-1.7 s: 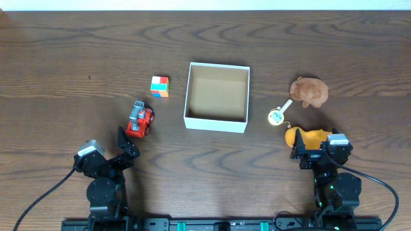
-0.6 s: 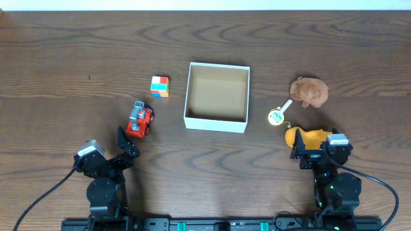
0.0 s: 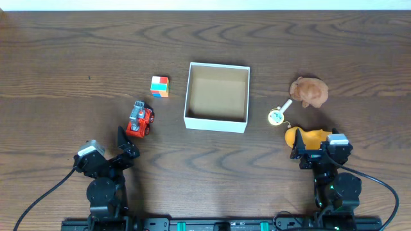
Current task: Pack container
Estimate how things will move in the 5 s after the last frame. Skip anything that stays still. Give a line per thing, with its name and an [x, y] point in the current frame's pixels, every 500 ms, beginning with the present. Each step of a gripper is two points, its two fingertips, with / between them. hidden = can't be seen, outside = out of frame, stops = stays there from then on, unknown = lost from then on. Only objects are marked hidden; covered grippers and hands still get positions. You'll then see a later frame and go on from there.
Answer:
robot's left gripper: [91, 143]/[120, 128] [94, 141]/[121, 127] [84, 124]/[116, 110] [99, 84]/[134, 78] [110, 92]/[143, 93] [114, 103]/[145, 103] [121, 113]/[150, 111] [125, 121]/[153, 120] [126, 117]/[154, 116] [126, 119]/[154, 118] [128, 119]/[153, 119]

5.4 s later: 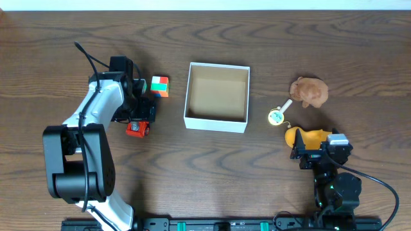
red toy truck: [140, 119] [139, 120] [139, 118] [137, 107] [141, 75] [181, 63] [197, 78] [205, 89] [200, 94] [200, 96] [200, 99]
robot's left gripper: [128, 119]/[153, 119] [129, 126]/[154, 125] [133, 125]/[150, 124] [131, 113]/[148, 112] [131, 67]/[150, 65] [175, 64]/[194, 65] [186, 80]/[203, 81] [196, 88]/[213, 90] [191, 93]/[208, 96] [193, 96]/[210, 99] [192, 99]/[209, 102]

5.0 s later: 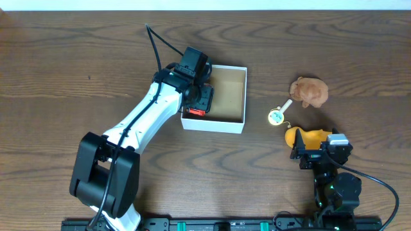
red toy truck: [200, 99] [200, 101] [200, 103] [199, 103] [198, 104] [198, 104] [198, 104] [194, 104] [191, 103] stops
robot's left gripper: [192, 99]/[209, 102] [192, 101]/[209, 104] [191, 102]/[210, 105] [190, 102]/[210, 106] [191, 69]/[204, 72] [208, 86]/[208, 86] [214, 95]/[214, 96] [213, 96]/[215, 98] [202, 91]/[204, 93] [206, 71]/[206, 71] [196, 67]/[197, 67]

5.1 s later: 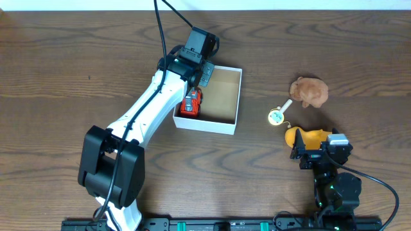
robot's left gripper: [195, 66]/[195, 66] [192, 74]/[192, 75] [191, 82]/[191, 82] [189, 82]/[190, 82] [173, 54]/[181, 56] [131, 54]/[150, 52] [140, 71]/[158, 71] [146, 78]/[169, 80] [147, 81]/[170, 83] [149, 84]/[169, 85] [152, 87]/[168, 89]

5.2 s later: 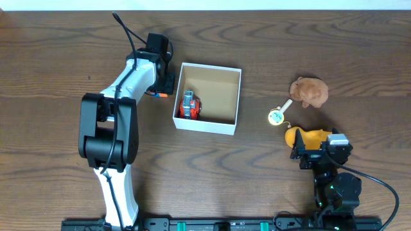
multicoloured puzzle cube: [159, 87] [156, 85] [153, 84] [153, 84] [153, 84] [153, 84] [154, 84] [155, 84] hidden [186, 53] [198, 66]
robot's left gripper: [152, 87]/[168, 89] [145, 81]/[161, 83] [136, 59]/[156, 60] [140, 75]/[162, 76] [142, 82]/[163, 84] [143, 86]/[164, 87] [148, 86]/[162, 87] [148, 86]/[162, 86] [142, 55]/[157, 54] [174, 53]/[189, 54] [190, 68]/[204, 70]

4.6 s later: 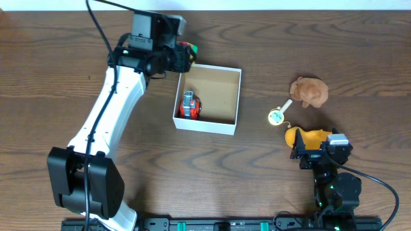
multicoloured puzzle cube: [186, 53] [199, 67] [200, 69] hidden hidden hidden hidden hidden [194, 83] stops
robot's left gripper: [180, 56]/[194, 57] [190, 69]/[204, 71] [191, 74]/[205, 76] [185, 73]/[199, 75] [186, 76]/[200, 78] [188, 79]/[201, 81] [188, 78]/[201, 80] [188, 77]/[201, 79] [186, 77]/[204, 79] [191, 69]/[203, 71] [206, 69]/[206, 69]

